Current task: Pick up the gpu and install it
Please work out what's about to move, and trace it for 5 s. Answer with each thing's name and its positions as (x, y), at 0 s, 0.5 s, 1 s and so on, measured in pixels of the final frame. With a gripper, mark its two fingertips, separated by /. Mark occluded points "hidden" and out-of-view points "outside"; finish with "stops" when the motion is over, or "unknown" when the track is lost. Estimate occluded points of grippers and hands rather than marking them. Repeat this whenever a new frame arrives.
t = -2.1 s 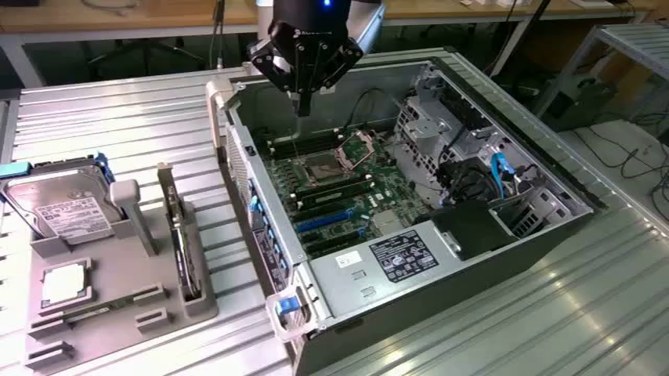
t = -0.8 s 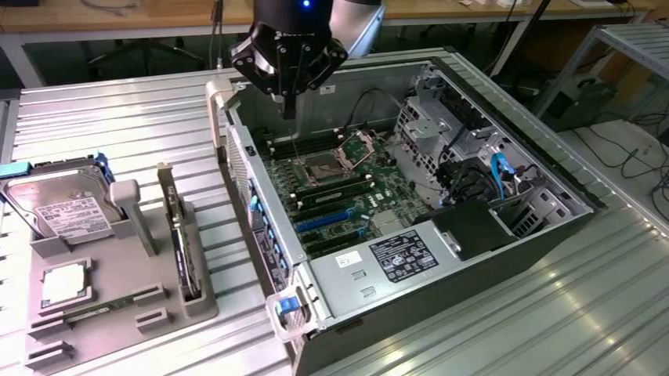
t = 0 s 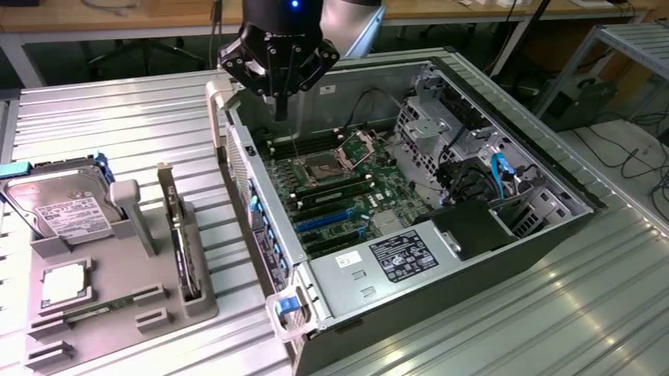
gripper: (281, 116)/(280, 116) (276, 117)/(276, 117) (271, 118)/(270, 118) (265, 120)/(265, 120) (249, 123)/(248, 123) (210, 132)/(209, 132) (194, 135)/(194, 135) (188, 136)/(187, 137) (182, 138)/(181, 138) (175, 139)/(174, 140) (168, 141)/(168, 141)

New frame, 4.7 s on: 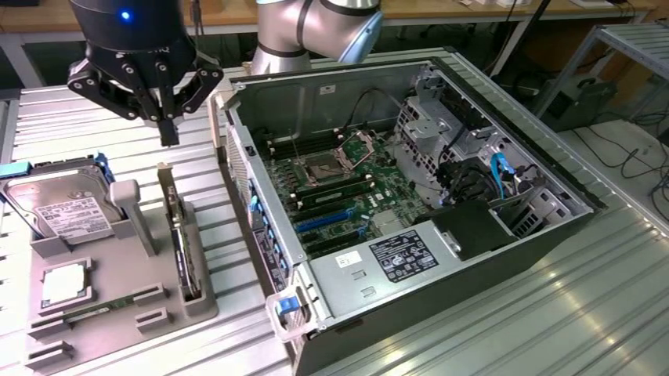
gripper: (172, 140)/(172, 140) (165, 142)/(165, 143) (158, 148)/(157, 148) (152, 154)/(152, 154) (150, 161)/(149, 161) (147, 172)/(146, 173) (146, 175)/(145, 176) (146, 175)/(145, 176) (146, 175)/(145, 176) (152, 175)/(139, 177) (165, 172)/(125, 178)

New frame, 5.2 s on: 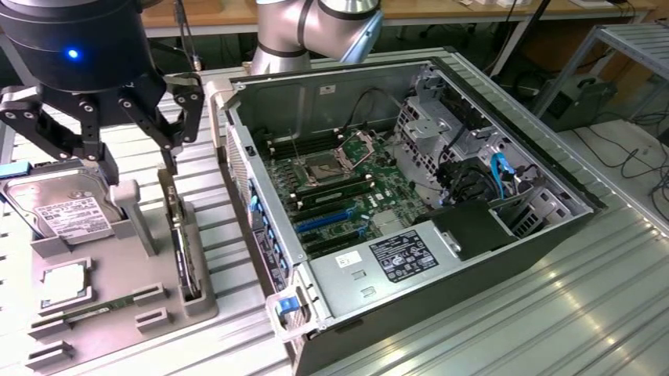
gripper: (168, 171)/(122, 178) (175, 168)/(113, 178) (175, 170)/(114, 181) (176, 172)/(115, 183) (177, 174)/(116, 185) (178, 180)/(119, 191) (180, 184)/(121, 196) (182, 185)/(125, 197) (183, 188)/(127, 201) (184, 194)/(129, 207) (186, 199)/(132, 212)

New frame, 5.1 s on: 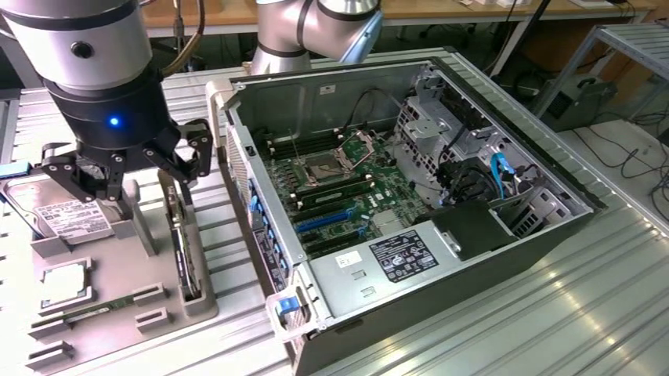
gripper: (186, 200)/(133, 213) (187, 205)/(135, 218) (188, 209)/(137, 222) (189, 212)/(139, 226) (190, 216)/(141, 229) (192, 220)/(143, 233) (193, 225)/(145, 238) (194, 231)/(147, 244) (196, 235)/(149, 249) stops

